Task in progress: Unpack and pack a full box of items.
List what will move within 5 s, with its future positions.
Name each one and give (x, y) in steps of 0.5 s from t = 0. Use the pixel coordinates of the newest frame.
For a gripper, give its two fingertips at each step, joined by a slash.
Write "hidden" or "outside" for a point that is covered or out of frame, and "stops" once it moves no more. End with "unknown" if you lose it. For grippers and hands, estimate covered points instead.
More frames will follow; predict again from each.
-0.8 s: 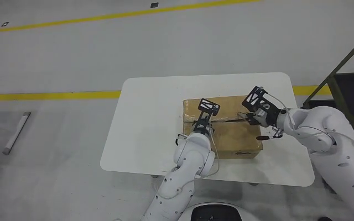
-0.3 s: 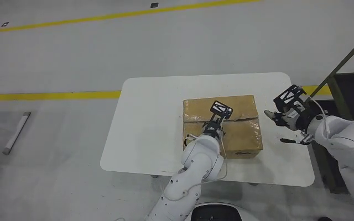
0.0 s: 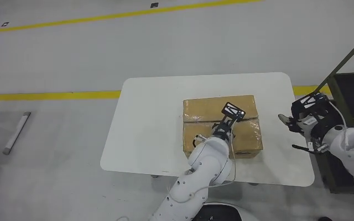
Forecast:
robot's left gripper: (227, 124)/(227, 124) (192, 109)/(220, 121) (138, 117)/(174, 120) (133, 117)/(169, 120) stops
robot's right gripper: (276, 117)/(293, 109) (277, 107)/(277, 107) (226, 104)/(226, 104) (207, 109)/(207, 108) (205, 115)/(205, 115) (224, 113)/(225, 113) (247, 112)/(247, 112) (256, 101)/(256, 100) (205, 112)/(205, 112) (225, 114)/(226, 114) (258, 108)/(258, 108)

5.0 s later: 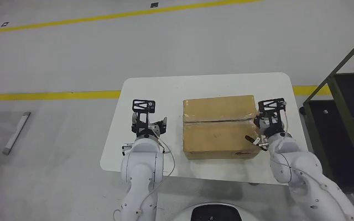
brown cardboard box: (221, 127) (221, 127) (221, 127) (221, 127) (221, 127) (221, 127) (213, 126) (207, 125) stops
robot's left gripper: (133, 117)/(169, 120) (133, 117)/(169, 120) (133, 117)/(169, 120) (133, 117)/(169, 120) (133, 117)/(169, 120) (133, 118)/(169, 120) (143, 119)/(178, 125) (145, 116)/(183, 123) (161, 123)/(196, 135) stops
robot's right gripper: (258, 108)/(258, 108) (200, 108)/(201, 108) (190, 117)/(190, 117) (207, 117)/(207, 117) (234, 108)/(235, 108) (287, 121)/(287, 121) (244, 125)/(245, 125) (274, 105)/(274, 105) (285, 125)/(311, 117) (277, 132)/(326, 117) (277, 132)/(326, 117)

